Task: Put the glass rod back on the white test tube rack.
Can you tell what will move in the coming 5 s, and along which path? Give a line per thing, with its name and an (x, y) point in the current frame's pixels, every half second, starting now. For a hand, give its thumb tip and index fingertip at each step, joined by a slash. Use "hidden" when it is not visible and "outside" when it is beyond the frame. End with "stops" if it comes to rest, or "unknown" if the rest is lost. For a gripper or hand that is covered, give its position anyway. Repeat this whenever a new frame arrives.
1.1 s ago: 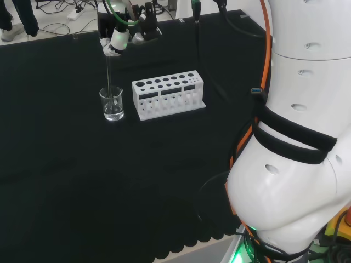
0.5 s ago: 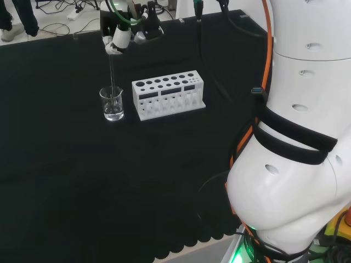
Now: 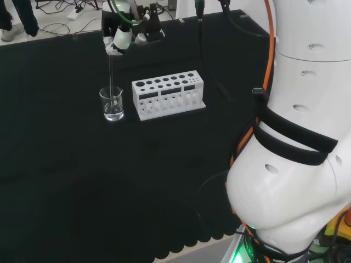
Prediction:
clear glass rod: (111, 79) (117, 70) (122, 60) (129, 49) (138, 43) (142, 43) (143, 46) (145, 48) (143, 52) (140, 55) (141, 60)
black and white robot hand: (110, 51)/(108, 44) (116, 43)/(115, 35) (122, 32)/(120, 24) (130, 20)/(129, 13) (139, 14)/(138, 7) (143, 15)/(143, 8) (144, 17)/(144, 10) (145, 20)/(145, 13) (143, 24)/(143, 17) (140, 28)/(140, 20) (140, 32)/(140, 25)

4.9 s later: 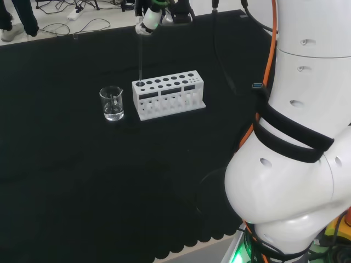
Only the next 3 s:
clear glass rod: (140, 58) (143, 67) (144, 72) stops
black and white robot hand: (139, 30)/(139, 23) (142, 39)/(142, 32) (144, 45)/(144, 38) (145, 46)/(142, 37) (144, 45)/(140, 33) (144, 43)/(137, 29) (146, 36)/(138, 20)

